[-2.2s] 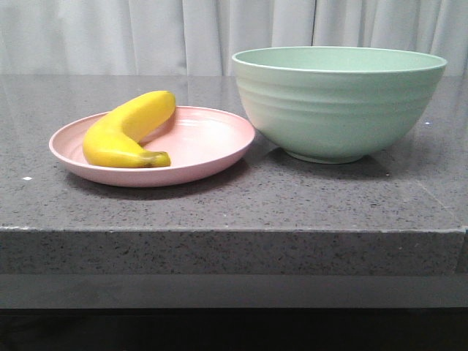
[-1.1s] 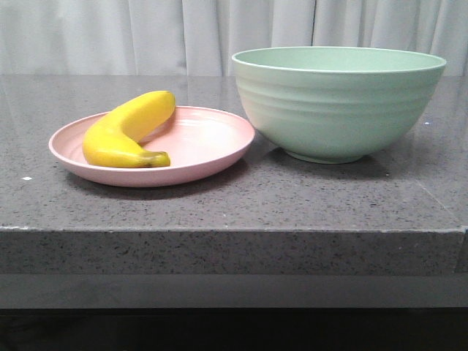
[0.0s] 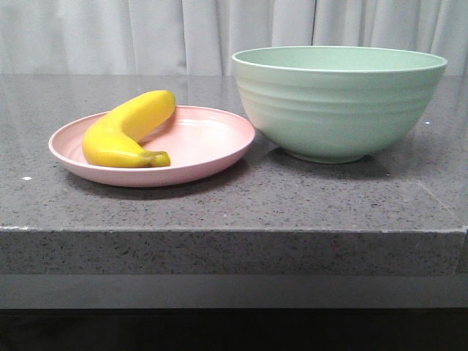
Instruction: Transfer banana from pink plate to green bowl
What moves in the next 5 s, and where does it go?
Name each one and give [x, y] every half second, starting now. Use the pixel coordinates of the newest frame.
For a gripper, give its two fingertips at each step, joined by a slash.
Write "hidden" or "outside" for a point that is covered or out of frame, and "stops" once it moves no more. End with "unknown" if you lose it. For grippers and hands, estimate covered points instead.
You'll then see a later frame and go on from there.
yellow banana: [127, 129] [127, 129] [127, 129] [127, 129] [127, 129] [128, 129] [135, 120] [136, 57] [127, 9] [133, 6] [133, 6]
left gripper: outside outside outside outside outside [94, 126]/[165, 132] [108, 115]/[154, 124] [114, 73]/[159, 78] outside outside outside

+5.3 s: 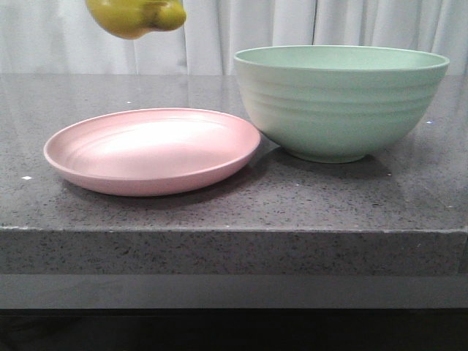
yellow banana: [133, 7] [136, 11] [140, 19] [185, 13] [290, 10] [335, 35] [323, 75] [321, 79] stops
right gripper: outside outside outside outside outside outside [295, 29]/[333, 25] [299, 13]/[334, 11] outside outside outside

